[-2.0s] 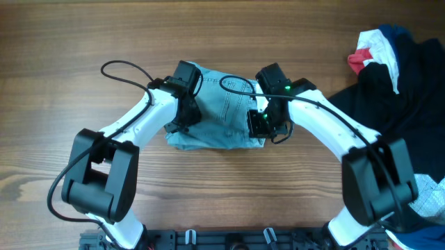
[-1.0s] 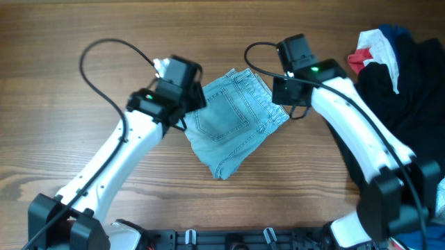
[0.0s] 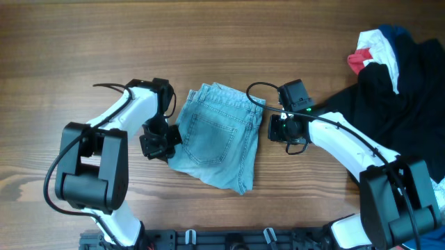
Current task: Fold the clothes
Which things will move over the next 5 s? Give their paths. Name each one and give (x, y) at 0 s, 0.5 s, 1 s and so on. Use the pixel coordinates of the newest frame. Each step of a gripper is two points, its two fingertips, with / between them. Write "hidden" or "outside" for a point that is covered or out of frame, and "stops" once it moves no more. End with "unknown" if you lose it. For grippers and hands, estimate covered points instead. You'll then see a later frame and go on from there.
light blue denim shorts: (217, 136) (216, 136) (216, 136) (217, 137) (209, 135) (140, 106) (106, 94) (106, 96) (106, 94) (94, 100) (94, 100)
robot's left gripper: (170, 162)/(171, 162) (155, 146)/(170, 139) (173, 99)/(198, 97) (188, 111)/(205, 110) (209, 116)/(210, 116) (112, 99)/(112, 98) (48, 80)/(71, 58) (145, 63)/(173, 52) (152, 112)/(181, 100) (125, 122)/(154, 108) (147, 93)/(180, 84)
robot's right gripper: (271, 134)/(279, 135) (271, 135)/(280, 137) (270, 135)/(281, 137) (271, 137)/(282, 138) (271, 137)/(282, 139) (271, 139)/(283, 141) (272, 140)/(283, 142) (272, 140)/(283, 142) (272, 141)/(284, 143) (272, 143)/(285, 144) (255, 121)/(282, 122)

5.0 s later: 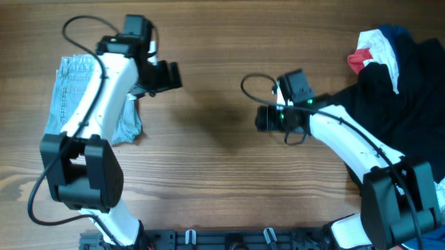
light blue denim shorts: (94, 100) (94, 100) (94, 100) (88, 100) (66, 99) stops
robot's left gripper: (147, 93)/(180, 84) (154, 103)/(189, 98) (131, 88)/(162, 81) (125, 105)/(155, 99) (103, 105)/(132, 95) (132, 78)/(168, 76) (107, 112)/(149, 107) (98, 133)/(142, 130) stops
robot's right gripper: (255, 121)/(282, 122) (275, 87)/(311, 91) (277, 99)/(313, 102) (277, 98)/(312, 102) (277, 99)/(313, 103) (275, 92)/(311, 96) (330, 112)/(372, 118) (327, 136)/(365, 144) (328, 140)/(367, 148) (316, 137)/(354, 133) (300, 135)/(337, 126)

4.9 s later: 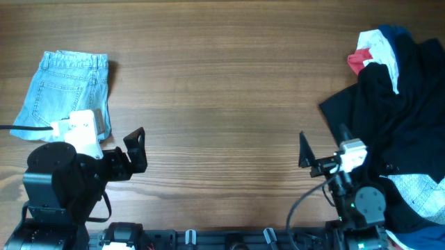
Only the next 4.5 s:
robot's left gripper: (98, 133)/(142, 130) (98, 133)/(142, 130) (98, 133)/(142, 130) (98, 133)/(142, 130) (97, 165)/(139, 162) (108, 132)/(147, 132) (124, 132)/(160, 135) stops
robot's right gripper: (302, 134)/(339, 125) (308, 130)/(348, 122) stops

